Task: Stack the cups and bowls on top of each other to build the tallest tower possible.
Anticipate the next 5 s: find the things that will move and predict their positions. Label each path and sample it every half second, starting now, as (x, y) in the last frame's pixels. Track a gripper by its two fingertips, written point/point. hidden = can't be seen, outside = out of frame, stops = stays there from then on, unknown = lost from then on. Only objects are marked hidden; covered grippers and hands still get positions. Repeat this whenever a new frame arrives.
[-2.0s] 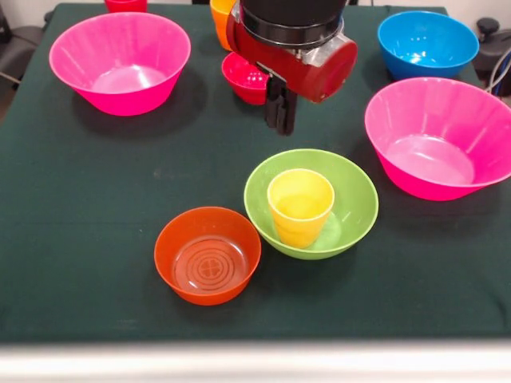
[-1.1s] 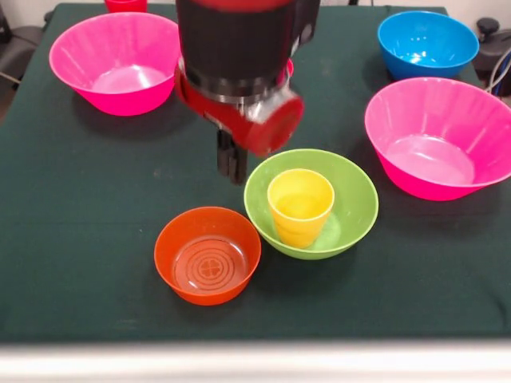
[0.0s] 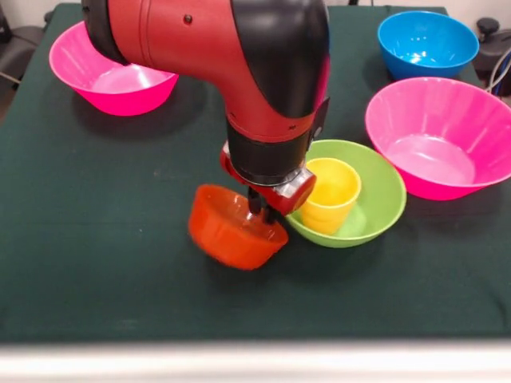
orange bowl: (236, 227) (252, 207) (237, 216) (197, 251) (184, 262) stops
green bowl: (341, 193) (356, 191) (357, 190) (359, 189) (369, 188) (375, 190) (377, 192) (380, 192) (368, 199) stops
yellow cup: (328, 195) (344, 193) (347, 192) (350, 189) (361, 187) (369, 188) (370, 190) (373, 191) (364, 198) (365, 202) (367, 203)
large pink bowl: (444, 138) (455, 133) (457, 133) (458, 133) (461, 131) stops
gripper: (266, 220)/(263, 218) (283, 223)/(260, 205) (281, 219)/(257, 201) (281, 216)/(258, 199) (294, 205)/(270, 188) (304, 207)/(278, 190) (305, 209)/(278, 192) (310, 208)/(283, 191) (318, 192)/(289, 174) (334, 187)/(302, 169) (341, 189)/(308, 171)

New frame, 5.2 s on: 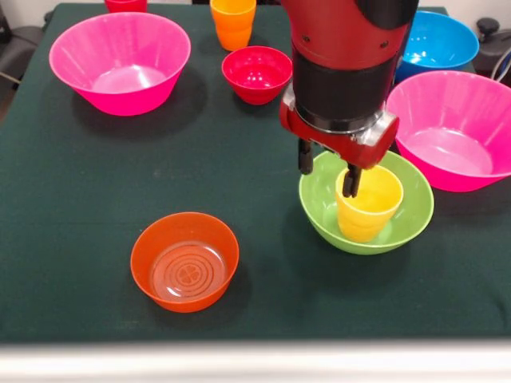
green bowl: (366, 199) (366, 199) (365, 199) (357, 194) (356, 193) stops
yellow cup: (368, 203) (368, 203) (366, 202) (364, 190) (363, 189) (363, 189) (363, 188) (359, 187) stops
gripper: (346, 196)/(314, 179) (347, 211)/(317, 194) (343, 222)/(313, 206) (345, 227)/(317, 211) (345, 228)/(317, 212) (345, 228)/(317, 213) (341, 225)/(312, 210) (325, 217)/(293, 199) (299, 215)/(267, 197) (318, 215)/(284, 203) (360, 203)/(326, 199)

